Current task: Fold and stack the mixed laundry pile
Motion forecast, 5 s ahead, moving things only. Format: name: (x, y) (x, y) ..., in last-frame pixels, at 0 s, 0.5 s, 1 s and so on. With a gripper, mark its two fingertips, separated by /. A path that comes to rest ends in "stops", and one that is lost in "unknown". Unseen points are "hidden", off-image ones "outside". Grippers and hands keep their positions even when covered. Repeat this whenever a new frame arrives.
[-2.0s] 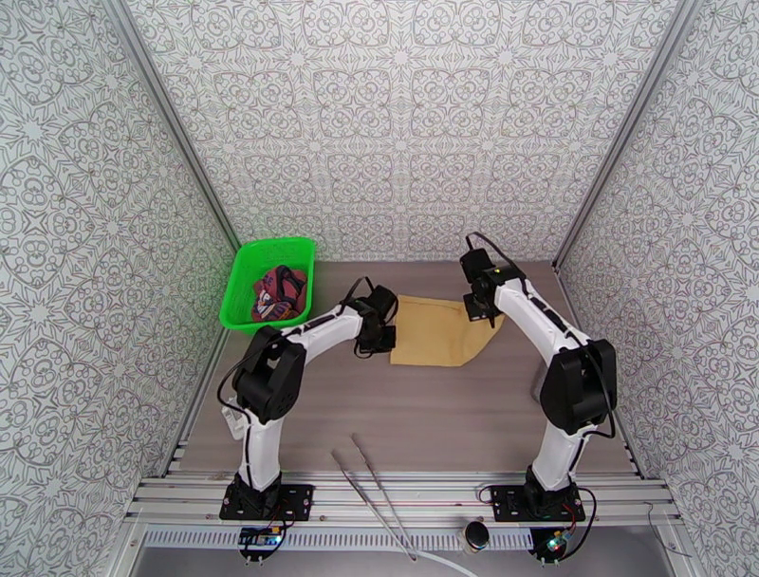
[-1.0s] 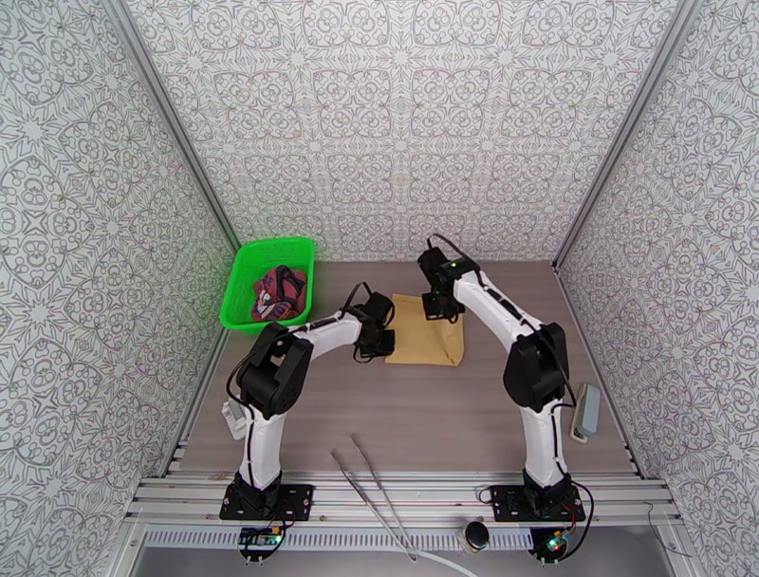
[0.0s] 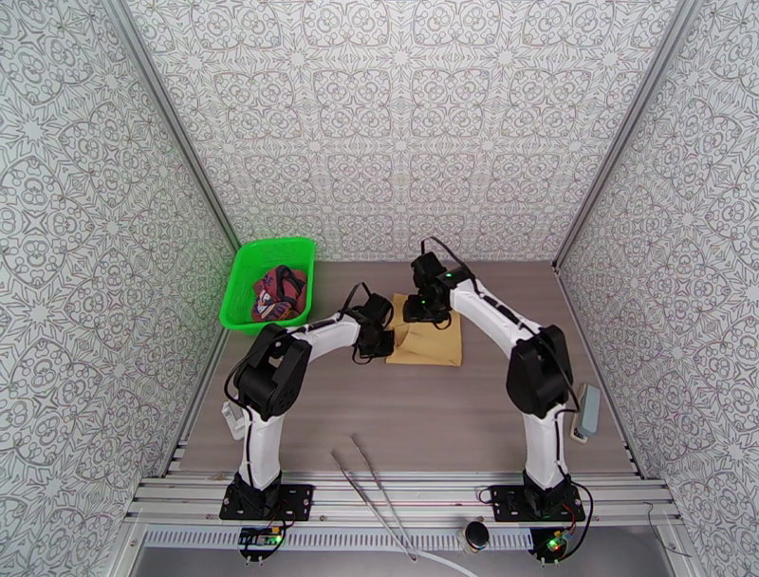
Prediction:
left gripper: (390, 350)/(393, 346) (389, 351)/(391, 347) (388, 353)/(390, 347) (379, 355)/(382, 343) (370, 354)/(372, 340) (363, 354)/(365, 340) (362, 355)/(364, 340) (362, 355)/(364, 341) (362, 356)/(364, 341) (363, 357)/(365, 343) (395, 362)/(397, 348)
right gripper: (410, 319)/(414, 322) (416, 334)/(420, 336) (414, 350)/(419, 354) (403, 331)/(414, 336) (393, 332)/(405, 335) (389, 334)/(400, 336) (390, 334)/(396, 335) (391, 324)/(396, 325) (389, 318)/(393, 320) (385, 312)/(396, 316) (442, 274)/(454, 278)

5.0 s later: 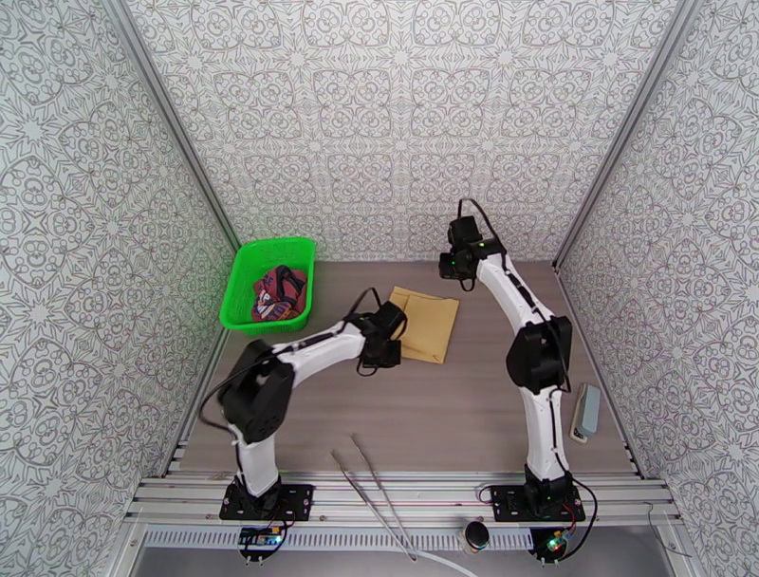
mustard yellow garment: (419, 325) (419, 325) (423, 329) (425, 334) (424, 333) (423, 333) (422, 332) (414, 307) (412, 294) stops
left gripper: (395, 362)/(397, 348) (402, 356)/(404, 347) (400, 349)/(402, 344) (388, 328)/(390, 323) (375, 332)/(376, 325) (362, 337)/(362, 328) (349, 342)/(349, 330) (331, 346)/(330, 333) (323, 347)/(321, 334) (307, 337)/(308, 323) (289, 324)/(293, 311)
right gripper: (442, 274)/(454, 278) (440, 296)/(451, 300) (448, 309)/(453, 312) (453, 341)/(455, 346) (440, 350)/(443, 355) (427, 360)/(430, 364) (414, 369)/(417, 373) (406, 335)/(410, 338) (400, 319)/(403, 323) (402, 326)/(405, 330) (406, 337)/(408, 343)

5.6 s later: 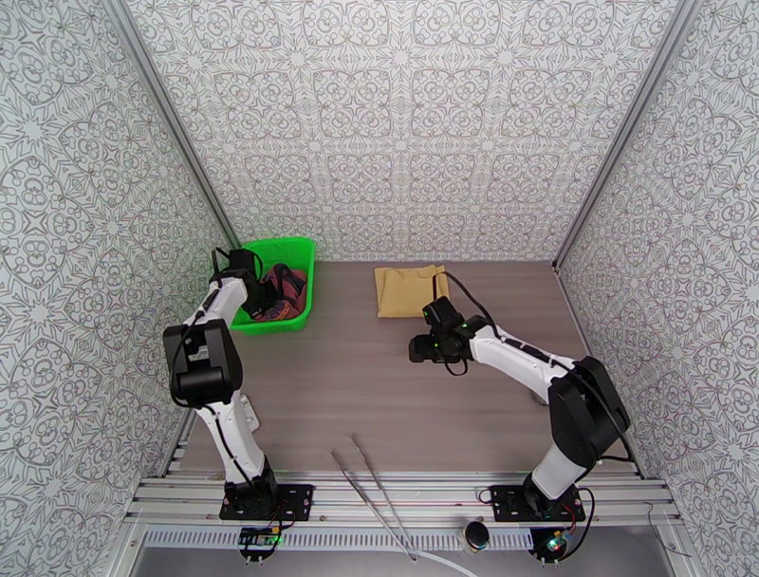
maroon printed tank top: (280, 294) (273, 288) (279, 279) (306, 288) (333, 322) (357, 353) (362, 367) stops
left gripper: (268, 309)/(275, 296) (261, 274)/(264, 270) (260, 241)/(262, 235) (290, 241)/(291, 235) (337, 292)/(339, 287) (378, 350)/(381, 345) (367, 371)/(369, 363) (302, 343)/(298, 325) (301, 355)/(295, 337) (305, 362)/(300, 346) (311, 372)/(306, 354)
right gripper: (412, 350)/(413, 357) (406, 349)/(407, 356) (402, 345)/(403, 352) (402, 343)/(403, 350) (406, 347)/(407, 354) (417, 348)/(418, 355) (406, 342)/(409, 350) (352, 331)/(359, 342) (312, 338)/(323, 350) (311, 342)/(321, 354) (320, 347)/(325, 351)

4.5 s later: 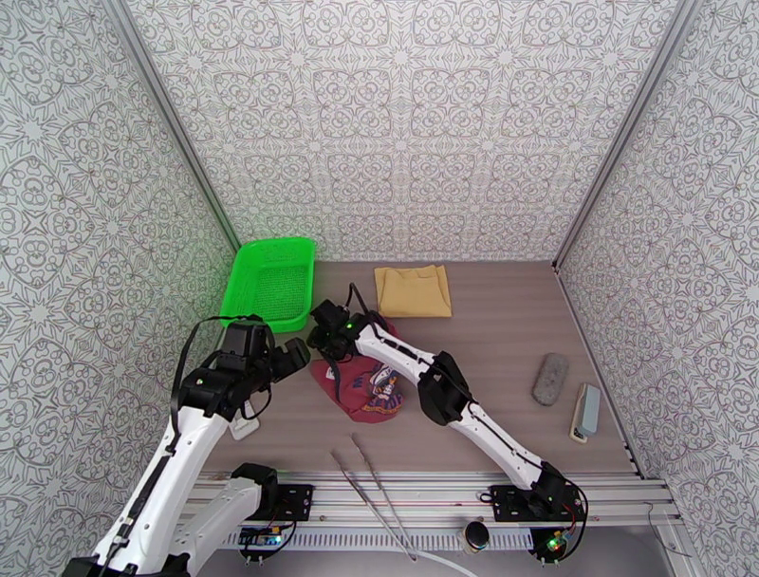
maroon printed tank top: (363, 370) (363, 370) (364, 372) (378, 376) (393, 380) (422, 387) (436, 350) (429, 292) (419, 345) (415, 356) (414, 356)
left gripper: (305, 362)/(300, 346) (311, 372)/(306, 354) (315, 376)/(310, 360) (330, 378)/(327, 367) (345, 379)/(345, 374) (356, 378)/(358, 373) (352, 311)/(356, 307) (332, 285)/(334, 280) (344, 370)/(346, 365) (343, 366)/(345, 353) (349, 352)/(353, 341)
right gripper: (311, 342)/(321, 354) (320, 347)/(325, 351) (323, 347)/(326, 350) (382, 338)/(385, 342) (442, 329)/(445, 334) (495, 379)/(496, 383) (518, 323)/(521, 328) (533, 272)/(535, 277) (514, 360)/(516, 365) (501, 366)/(505, 376) (474, 347)/(479, 356)

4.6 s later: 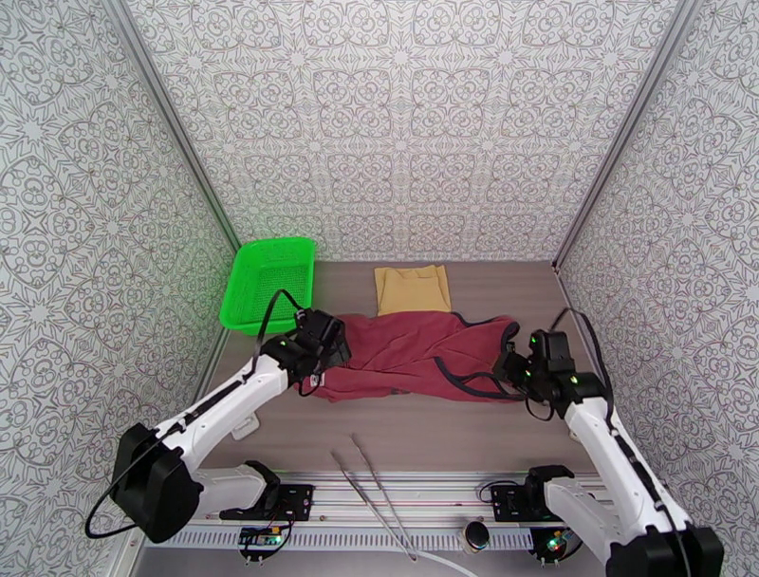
left gripper: (343, 362)/(344, 348) (350, 350)/(355, 340) (355, 334)/(361, 327) (352, 321)/(359, 314) (350, 310)/(358, 303) (339, 335)/(344, 323) (319, 350)/(320, 337) (313, 350)/(316, 337) (313, 352)/(315, 340) (315, 358)/(315, 346) (326, 364)/(328, 353)
right gripper: (498, 364)/(503, 376) (468, 342)/(473, 351) (448, 321)/(452, 328) (448, 314)/(453, 321) (451, 311)/(455, 318) (470, 349)/(477, 359) (426, 336)/(434, 345) (423, 344)/(430, 350) (432, 361)/(436, 365) (446, 398)/(450, 402) (453, 420)/(457, 424)

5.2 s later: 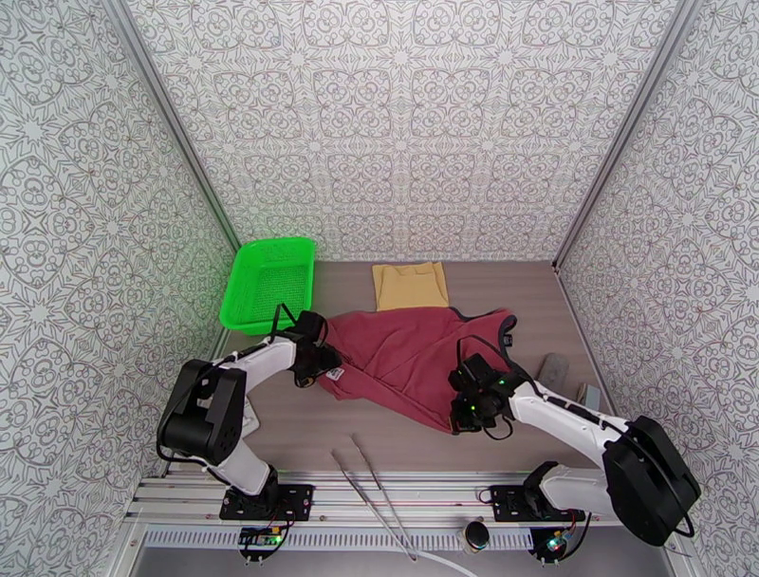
left gripper: (333, 367)/(337, 356) (333, 357)/(338, 347) (326, 362)/(330, 357) (319, 370)/(323, 364) (332, 366)/(336, 356) (348, 346)/(355, 337) (352, 345)/(360, 339) (351, 348)/(356, 344) (356, 329)/(361, 326) (341, 331)/(350, 328) (334, 338)/(345, 334)
right gripper: (454, 425)/(458, 429) (453, 426)/(457, 430) (452, 426)/(455, 429) (450, 423)/(454, 427) (449, 418)/(454, 424) (445, 375)/(453, 381) (450, 338)/(458, 344) (476, 327)/(480, 331) (489, 321)/(494, 325) (490, 321)/(497, 329) (477, 337)/(485, 345)

